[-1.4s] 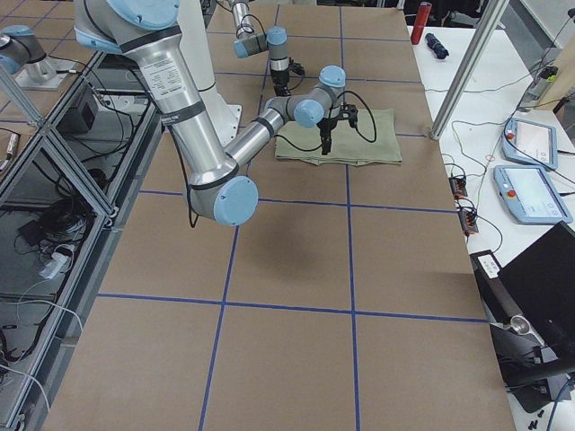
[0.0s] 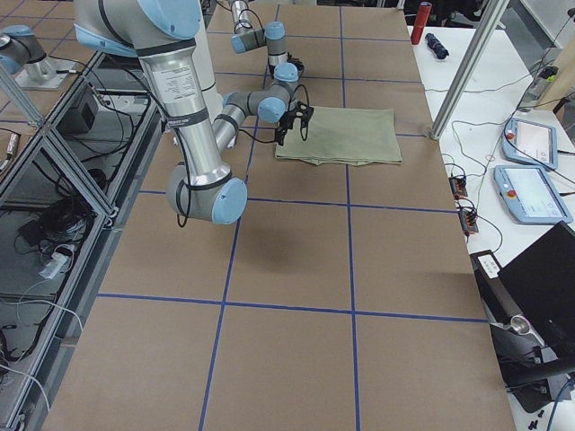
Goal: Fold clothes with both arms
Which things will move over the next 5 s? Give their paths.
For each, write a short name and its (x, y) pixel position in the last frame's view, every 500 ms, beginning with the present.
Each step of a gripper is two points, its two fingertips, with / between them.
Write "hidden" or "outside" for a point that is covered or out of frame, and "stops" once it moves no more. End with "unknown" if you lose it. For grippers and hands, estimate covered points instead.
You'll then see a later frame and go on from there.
olive green shirt: (339, 134) (339, 134) (339, 134) (339, 134) (339, 134) (339, 134) (339, 134) (339, 134) (333, 132) (322, 128) (313, 126)
robot's left gripper: (283, 106)/(283, 106) (282, 106)/(283, 106) (282, 106)/(283, 106) (282, 106)/(283, 106) (282, 106)/(283, 106) (282, 106)/(283, 106) (282, 106)/(283, 106) (282, 106)/(283, 106) (280, 103)/(280, 103) (264, 95)/(264, 95) (248, 84)/(248, 84)
robot's right gripper: (289, 130)/(281, 145) (279, 138)/(266, 151) (281, 144)/(267, 155) (282, 146)/(268, 157) (281, 147)/(266, 158) (281, 148)/(269, 157) (282, 148)/(273, 155) (278, 149)/(277, 150) (278, 145)/(277, 146) (270, 134)/(270, 135) (258, 124)/(257, 125)

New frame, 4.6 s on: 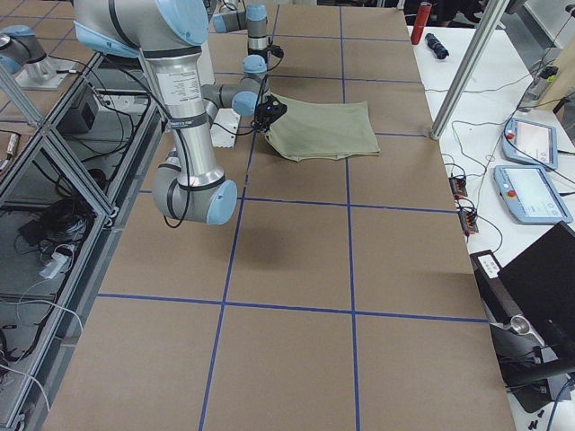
robot's left gripper: (260, 93)/(261, 93) (247, 84)/(248, 84) (267, 84)/(267, 84) (294, 80)/(295, 80) (312, 82)/(312, 82) (323, 89)/(323, 89) (348, 87)/(354, 89) (358, 74)/(369, 80) (356, 67)/(365, 74) (357, 50)/(363, 57) (360, 16)/(360, 25)
robot's right gripper: (268, 132)/(267, 133) (258, 124)/(257, 124) (281, 116)/(280, 117) (307, 111)/(307, 111) (329, 115)/(329, 116) (339, 120)/(339, 121) (358, 124)/(353, 129) (376, 126)/(363, 140) (370, 126)/(358, 140) (375, 133)/(365, 147) (396, 169)/(394, 189)

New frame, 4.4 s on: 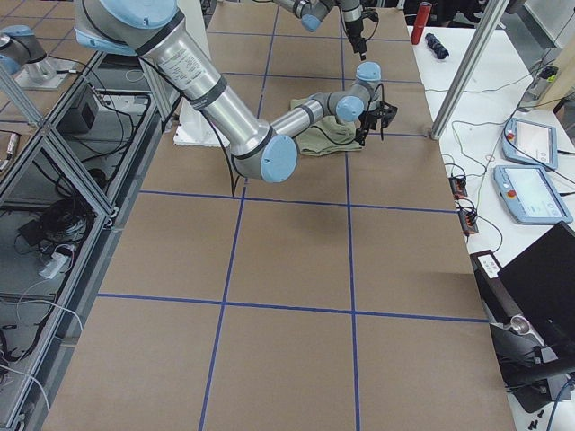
robot's left gripper: (356, 53)/(363, 60) (361, 20)/(361, 29) outside/(348, 3) outside outside outside/(328, 2) outside outside stops
robot's right gripper: (373, 131)/(362, 145) (394, 163)/(391, 182) (391, 217)/(399, 242) (366, 255)/(376, 283) (343, 270)/(351, 300) (333, 268)/(338, 299) (333, 259)/(332, 290) (329, 258)/(327, 289) (319, 265)/(316, 297) (312, 272)/(309, 304) (313, 271)/(309, 303)

